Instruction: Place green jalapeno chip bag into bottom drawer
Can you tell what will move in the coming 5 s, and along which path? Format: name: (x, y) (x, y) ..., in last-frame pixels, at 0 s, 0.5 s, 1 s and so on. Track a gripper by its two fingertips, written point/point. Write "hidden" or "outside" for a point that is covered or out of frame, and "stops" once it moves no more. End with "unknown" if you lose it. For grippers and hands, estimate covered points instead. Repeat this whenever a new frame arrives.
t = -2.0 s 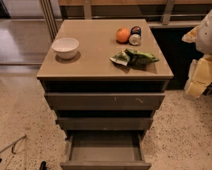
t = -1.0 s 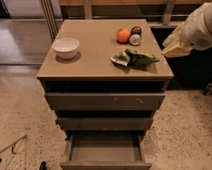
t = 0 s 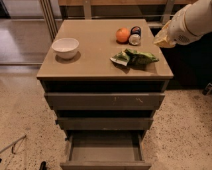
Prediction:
green jalapeno chip bag: (134, 58) (134, 58) (134, 58) (134, 58) (134, 58) (133, 57) (133, 58) (132, 62) (132, 65) (132, 76) (133, 87)
robot gripper: (154, 40)/(153, 43) (148, 43)/(147, 46) (147, 40)/(142, 53) (149, 34)/(139, 62) (146, 39)/(137, 63) (143, 49)/(139, 58) (142, 53)/(140, 58) (141, 55)/(139, 60) (141, 57)/(139, 62) (142, 68)/(140, 73) (143, 79)/(142, 84)

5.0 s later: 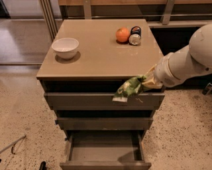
green jalapeno chip bag: (133, 87) (132, 107) (129, 119) (127, 126) (125, 133) (123, 139) (121, 144) (118, 148) (116, 152) (114, 153) (113, 152)
robot gripper: (143, 79)/(142, 84) (143, 100)/(141, 104) (139, 112)/(137, 116) (136, 120)/(134, 123) (133, 128)/(132, 131) (130, 134)/(129, 137) (128, 139)/(126, 142) (125, 143)/(124, 145) (123, 146)/(122, 149) (121, 147)/(121, 150) (119, 146)/(119, 149)

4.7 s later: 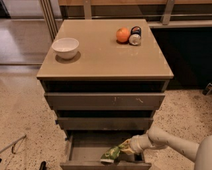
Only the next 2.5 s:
green jalapeno chip bag: (114, 153) (112, 152) (111, 150) stops
robot gripper: (120, 147)/(120, 150) (118, 145)/(119, 148) (117, 144)/(117, 147) stops

